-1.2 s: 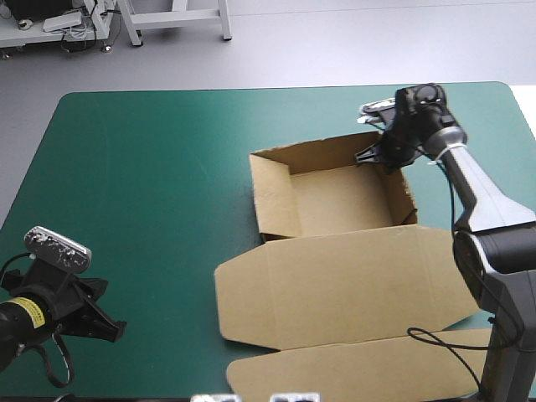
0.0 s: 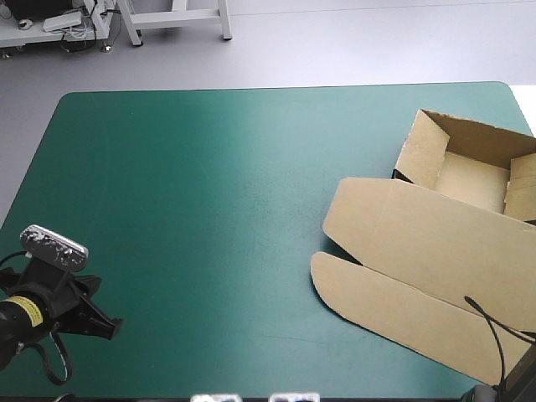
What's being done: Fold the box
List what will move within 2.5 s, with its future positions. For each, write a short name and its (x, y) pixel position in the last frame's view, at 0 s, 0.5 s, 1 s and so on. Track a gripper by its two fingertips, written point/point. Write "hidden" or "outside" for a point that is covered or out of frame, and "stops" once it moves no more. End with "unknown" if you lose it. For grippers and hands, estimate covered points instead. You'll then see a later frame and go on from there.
left gripper: (121, 322)/(101, 280) (127, 332)/(109, 289) (132, 342)/(116, 299) (137, 352)/(124, 308) (144, 354)/(131, 311) (151, 357)/(139, 314)
right gripper: outside outside outside (411, 306)/(416, 252) (409, 331)/(416, 277) (407, 357)/(415, 302)

